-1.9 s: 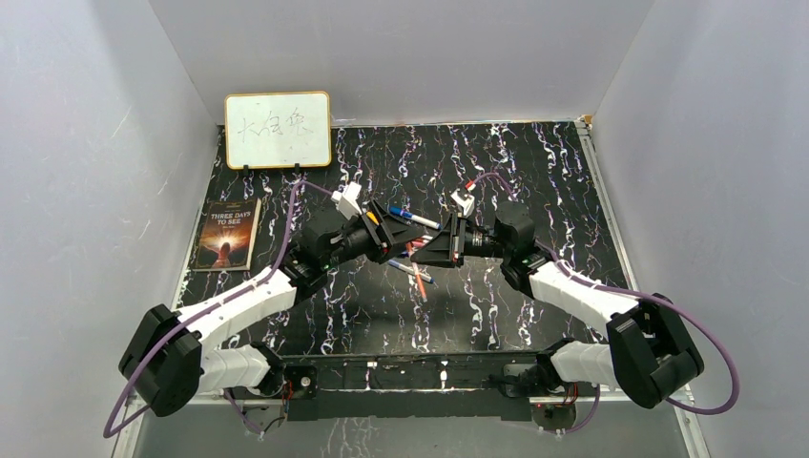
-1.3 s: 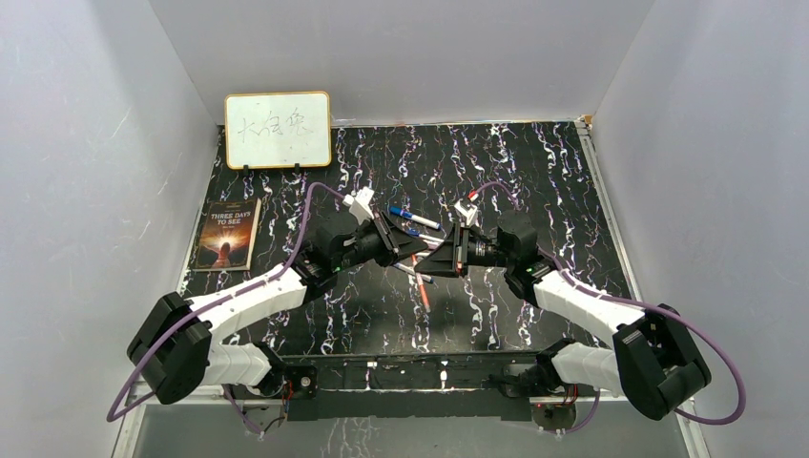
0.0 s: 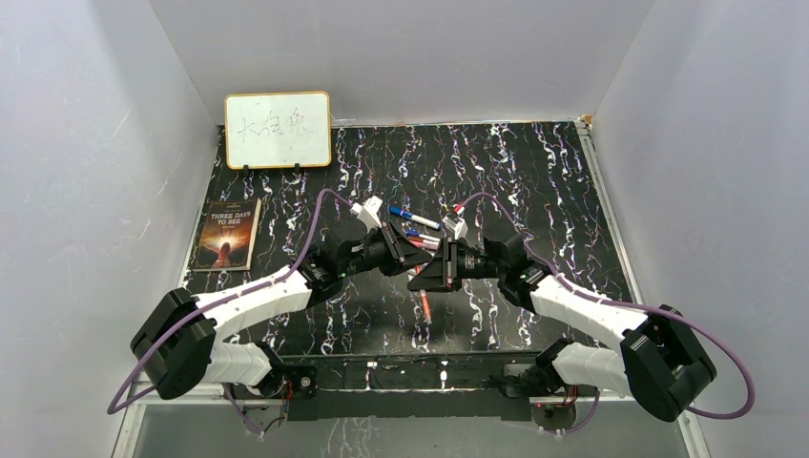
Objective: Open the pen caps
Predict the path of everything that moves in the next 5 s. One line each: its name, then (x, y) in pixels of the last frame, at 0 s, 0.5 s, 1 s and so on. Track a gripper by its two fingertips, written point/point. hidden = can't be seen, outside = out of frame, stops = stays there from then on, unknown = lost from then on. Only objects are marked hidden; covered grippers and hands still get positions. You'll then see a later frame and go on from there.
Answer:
orange pen: (423, 296) (423, 298) (423, 293) (427, 304) (430, 289) (468, 263) (499, 248) stops
robot's left gripper: (431, 257)/(432, 256) (428, 258)/(429, 257) (419, 254)/(420, 253) (379, 221)/(380, 220) (361, 266)/(362, 265) (356, 277)/(357, 276) (356, 276)/(357, 275) (353, 276)/(355, 275) (352, 276)/(353, 274) (346, 277)/(348, 276) (331, 263)/(333, 262)
robot's right gripper: (408, 285)/(409, 286) (408, 287)/(409, 288) (405, 286)/(407, 286) (411, 309)/(412, 310) (414, 285)/(417, 285) (475, 247)/(479, 247) (496, 245)/(500, 245) (497, 247)/(501, 247) (496, 245)/(502, 246) (495, 247)/(503, 247) (491, 240)/(505, 241)

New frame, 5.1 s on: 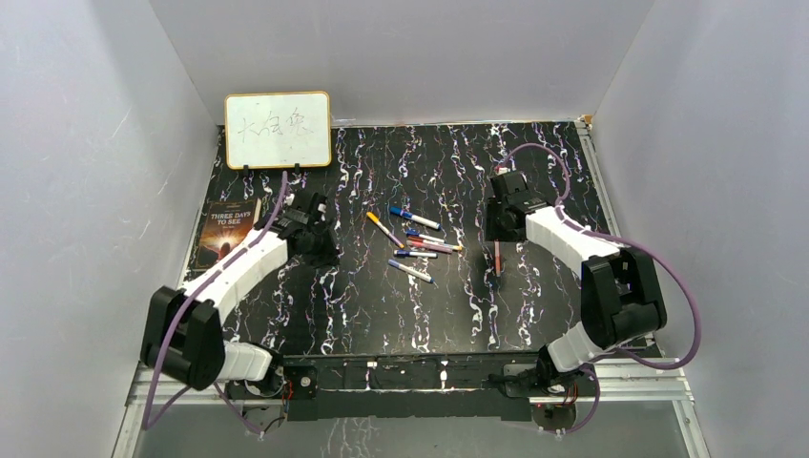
robot's left gripper: (334, 262)/(337, 262) (321, 262)/(323, 262) (319, 255)/(326, 255) (313, 245)/(326, 243) (293, 247)/(330, 239) (287, 262)/(325, 254) (286, 276)/(323, 266) (291, 281)/(327, 269) (294, 283)/(329, 271) (300, 282)/(334, 271) (311, 281)/(342, 268)
robot's right gripper: (492, 238)/(506, 238) (487, 240)/(502, 241) (483, 246)/(499, 247) (479, 246)/(495, 247) (454, 248)/(487, 251) (430, 261)/(462, 260) (437, 237)/(447, 234) (427, 243)/(438, 239) (426, 247)/(436, 243) (425, 254)/(432, 250) (426, 255)/(429, 254)

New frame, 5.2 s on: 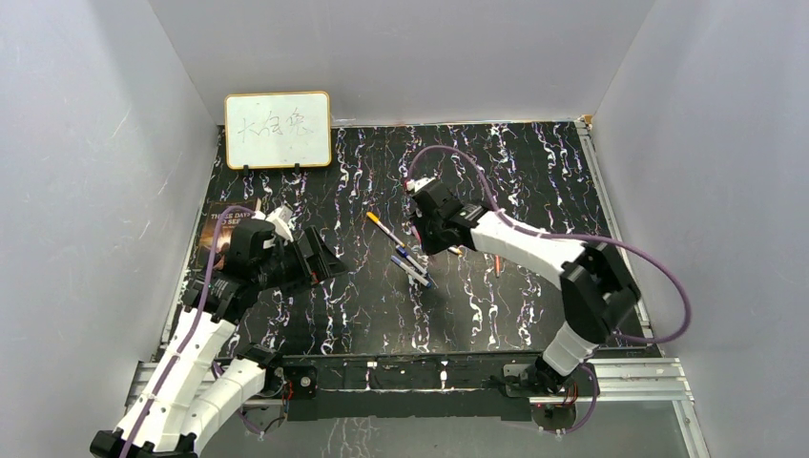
thick white marker with blue cap: hidden (442, 164) (446, 156) (454, 141) (462, 128) (464, 121) stops
robot's left gripper: (318, 281)/(347, 267) (327, 286)/(352, 271) (330, 279)/(355, 263) (332, 281)/(357, 266) (336, 289)/(361, 273) (342, 280)/(366, 263) (337, 284)/(359, 269) stops
robot's right gripper: (424, 249)/(428, 247) (426, 250)/(430, 249) (414, 255)/(431, 250) (423, 126)/(446, 129) (464, 112)/(473, 119) (453, 117)/(461, 121) (448, 135)/(453, 137) (474, 90)/(481, 94) (469, 107)/(476, 111) (472, 106)/(479, 110) (470, 117)/(476, 121)

